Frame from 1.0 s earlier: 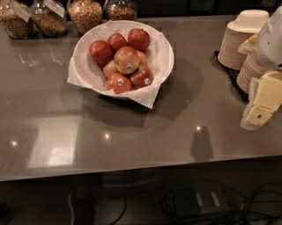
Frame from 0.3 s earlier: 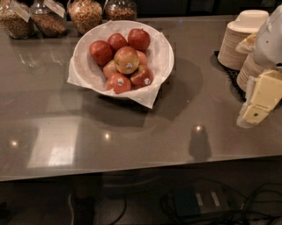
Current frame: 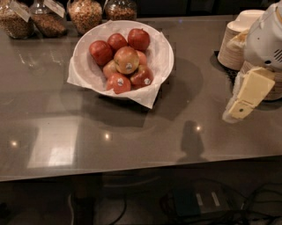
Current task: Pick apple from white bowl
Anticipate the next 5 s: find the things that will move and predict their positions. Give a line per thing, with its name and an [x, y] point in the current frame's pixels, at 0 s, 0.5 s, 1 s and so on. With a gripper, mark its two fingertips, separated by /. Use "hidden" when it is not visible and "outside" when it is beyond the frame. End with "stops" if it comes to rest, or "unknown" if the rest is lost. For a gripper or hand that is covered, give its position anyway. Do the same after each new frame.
robot gripper: [228, 119]/[227, 46] [199, 105]/[209, 35] [170, 91]/[190, 25] [155, 87]/[177, 26] [139, 82]/[165, 27] [130, 81]/[155, 31] [118, 82]/[142, 36] [115, 76]/[135, 40] [113, 75]/[132, 43] [112, 73]/[130, 44] [111, 71]/[127, 46]

